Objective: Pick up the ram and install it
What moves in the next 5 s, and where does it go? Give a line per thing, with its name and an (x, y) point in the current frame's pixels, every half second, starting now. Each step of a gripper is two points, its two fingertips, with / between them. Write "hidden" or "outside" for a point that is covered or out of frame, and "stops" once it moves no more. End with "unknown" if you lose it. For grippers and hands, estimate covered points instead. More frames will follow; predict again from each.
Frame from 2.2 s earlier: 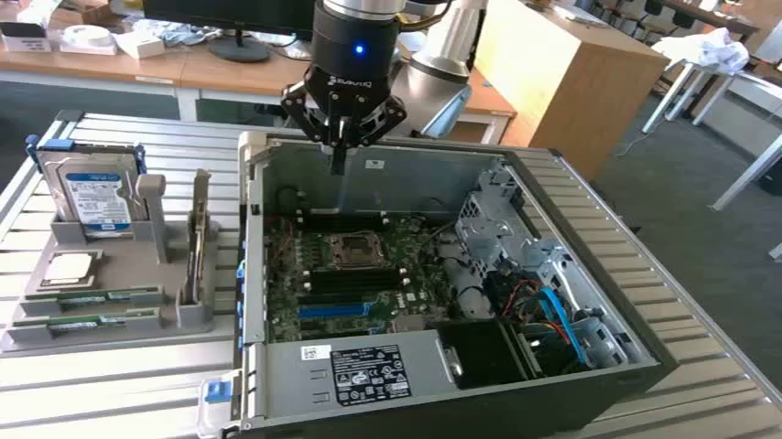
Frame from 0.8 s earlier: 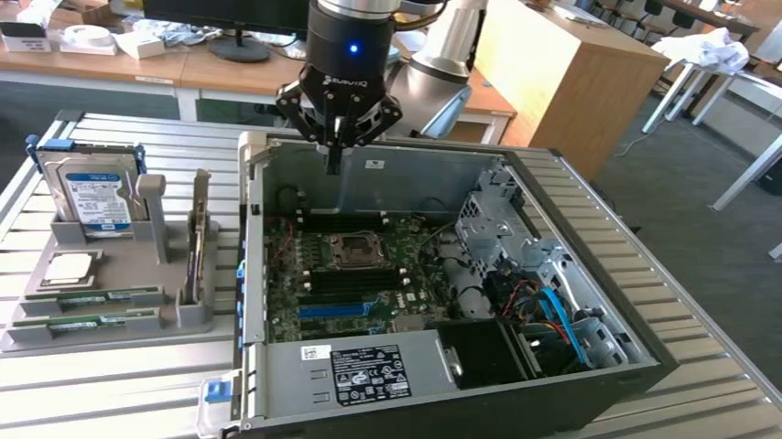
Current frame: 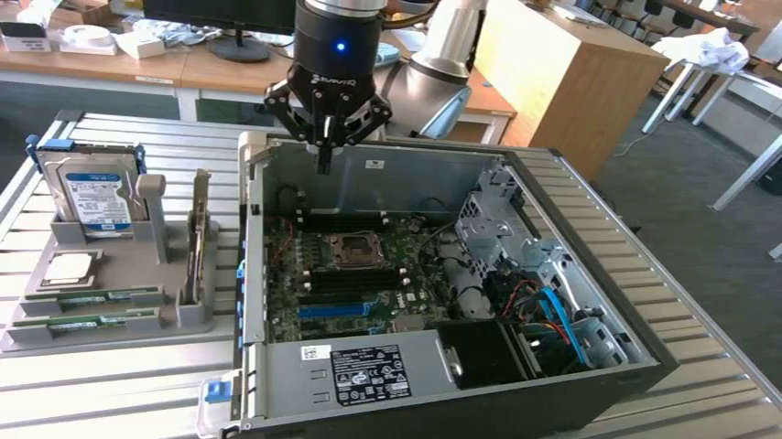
black two-finger gripper: (320, 173)/(328, 173) (312, 173)/(319, 173) (303, 173)/(310, 173) (294, 172)/(301, 172) (286, 172)/(292, 172) (275, 172)/(282, 172) (265, 172)/(272, 172) (254, 172)/(261, 172) (240, 171)/(247, 171) (226, 171)/(233, 171) (215, 171)/(222, 171)

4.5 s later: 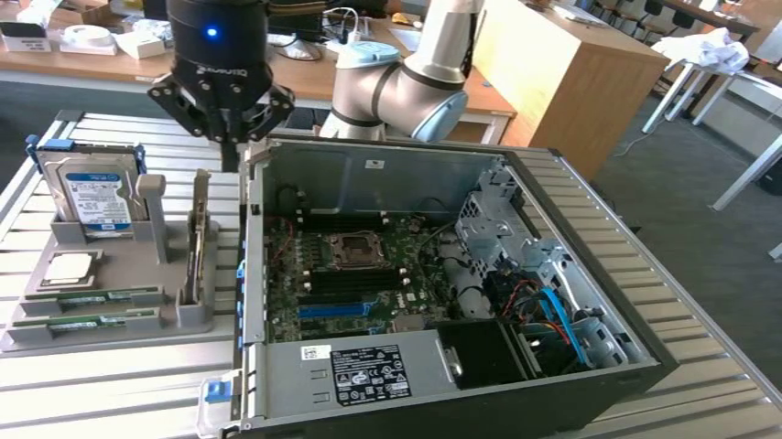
black two-finger gripper: (226, 171)/(233, 171) (215, 171)/(222, 171) (202, 171)/(210, 171) (189, 170)/(196, 170) (175, 169)/(183, 169) (161, 169)/(170, 169) (147, 169)/(156, 169) (134, 169)/(142, 169) (120, 169)/(129, 169) (107, 168)/(115, 168) (97, 168)/(105, 168)

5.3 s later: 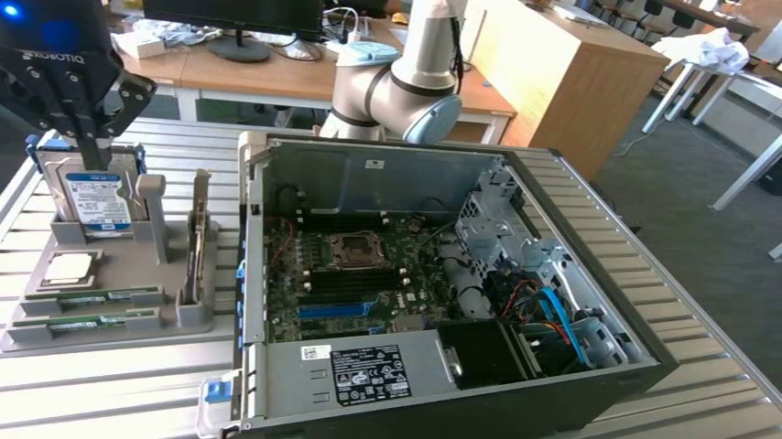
black two-finger gripper: (92, 168)/(100, 168) (92, 168)/(100, 168) (91, 169)/(100, 169) (90, 171)/(98, 171) (88, 173)/(96, 173) (87, 174)/(96, 174) (86, 176)/(95, 176) (84, 180)/(93, 180) stops

